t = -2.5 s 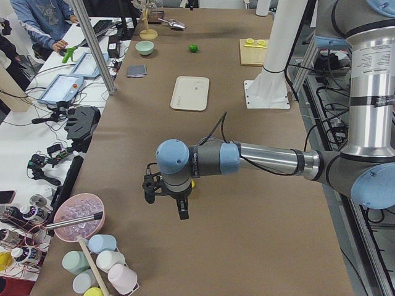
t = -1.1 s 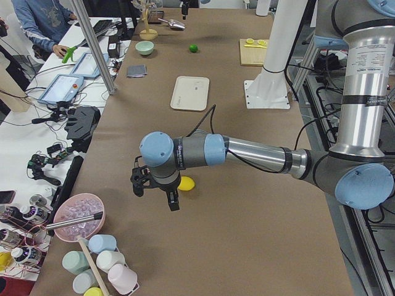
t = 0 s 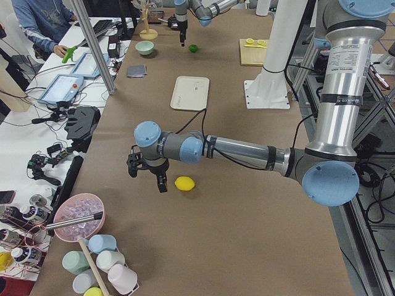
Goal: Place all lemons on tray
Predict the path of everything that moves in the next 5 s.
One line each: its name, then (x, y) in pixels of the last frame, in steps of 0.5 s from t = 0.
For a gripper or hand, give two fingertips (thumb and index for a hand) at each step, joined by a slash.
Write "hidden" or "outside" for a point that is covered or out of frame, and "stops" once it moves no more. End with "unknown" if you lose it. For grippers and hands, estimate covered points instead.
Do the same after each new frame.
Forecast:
yellow lemon: (185, 183) (185, 183) (185, 183) (185, 183) (185, 183) (184, 184) (182, 169) (177, 140) (171, 112) (174, 94) (180, 90)
robot's left gripper: (165, 190)/(164, 172) (171, 192)/(169, 175) (176, 190)/(175, 174) (184, 189)/(183, 172) (186, 191)/(186, 175) (185, 192)/(185, 178) (186, 179)/(187, 166) (183, 154)/(183, 142) (169, 119)/(169, 109) (175, 98)/(174, 90) (183, 94)/(182, 87)
robot's right gripper: (184, 48)/(185, 41) (186, 47)/(188, 41) (188, 49)/(189, 43) (190, 52)/(190, 46) (192, 52)/(192, 48) (193, 52)/(193, 49) (191, 50)/(191, 47) (182, 48)/(183, 46) (175, 54)/(176, 51) (176, 61)/(177, 57) (182, 71)/(182, 67)

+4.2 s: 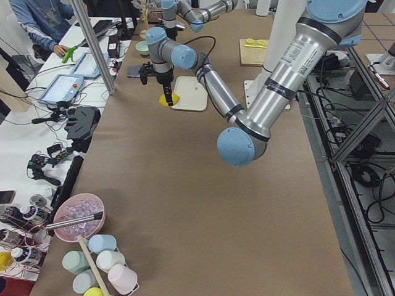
yellow lemon: (169, 99) (177, 89) (183, 92) (187, 96) (190, 100) (190, 101) (190, 101) hidden hidden (190, 101) (190, 101)
robot's left gripper: (171, 107)/(170, 98) (179, 95)/(178, 87) (185, 96)/(184, 89) (189, 101)/(188, 94) (191, 106)/(190, 99) (192, 106)/(190, 96) (183, 105)/(181, 95) (166, 117)/(164, 105) (168, 144)/(167, 129) (192, 167)/(190, 150) (206, 172)/(203, 153)
robot's right gripper: (174, 57)/(175, 54) (179, 66)/(180, 62) (184, 75)/(185, 71) (190, 82)/(190, 77) (187, 83)/(187, 77) (178, 74)/(179, 67) (170, 59)/(172, 53) (176, 45)/(176, 39) (181, 31)/(181, 25) (185, 19)/(185, 13) (186, 13)/(187, 8)

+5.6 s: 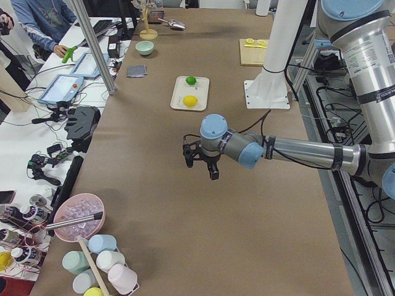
hand on the left: (68, 47)/(66, 52) (68, 47)/(66, 52) (68, 47)/(66, 52) (68, 47)/(66, 52) (68, 44)/(66, 48) (67, 32)/(67, 36) (66, 21)/(68, 24) (67, 23)/(69, 26) (69, 36)/(70, 40) stops
robot's left gripper: (212, 177)/(207, 159) (205, 182)/(200, 163) (186, 176)/(183, 157) (173, 172)/(170, 154) (169, 157)/(168, 139) (170, 128)/(169, 112) (167, 132)/(167, 115) (172, 154)/(172, 136) (171, 167)/(171, 148) (177, 192)/(175, 172) (183, 229)/(183, 205)

